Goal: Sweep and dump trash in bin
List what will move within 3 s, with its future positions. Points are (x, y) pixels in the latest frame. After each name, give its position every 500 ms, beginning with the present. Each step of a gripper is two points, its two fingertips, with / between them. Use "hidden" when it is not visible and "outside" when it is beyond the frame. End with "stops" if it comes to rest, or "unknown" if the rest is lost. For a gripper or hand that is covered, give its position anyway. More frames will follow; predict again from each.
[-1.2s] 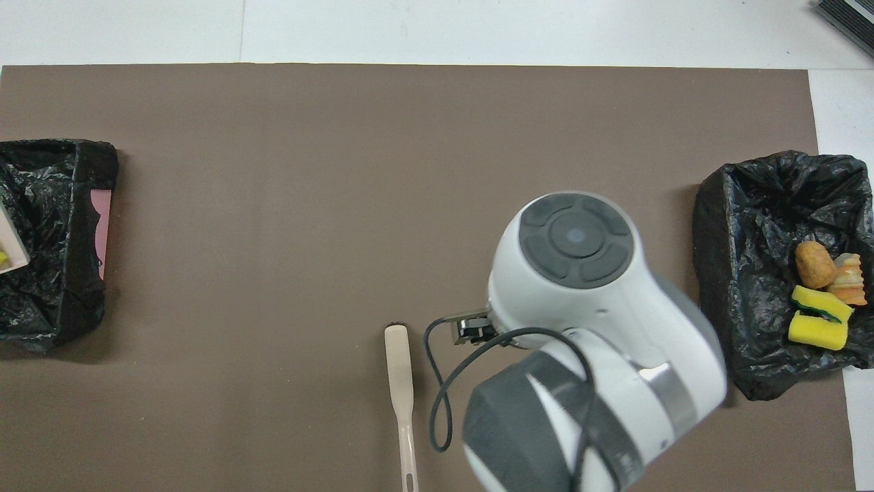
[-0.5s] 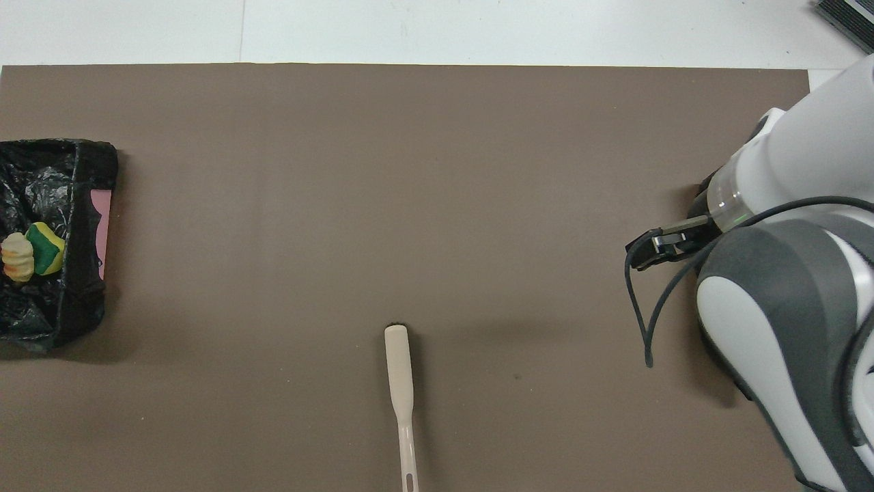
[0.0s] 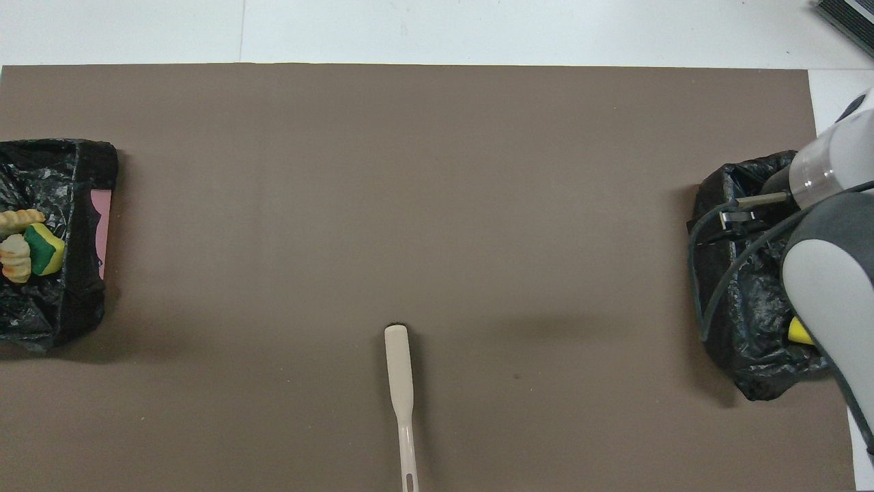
beige dustpan: hidden (50, 200) (162, 142) (228, 143) (355, 146) (385, 164) (385, 164)
robot's left gripper: outside outside (102, 215)/(84, 203) (281, 214)/(261, 210) (383, 229)/(365, 229) (396, 233)/(357, 234) (309, 233)/(251, 230)
robot's right gripper: (765, 233)/(695, 240) (814, 222)/(740, 224) stops

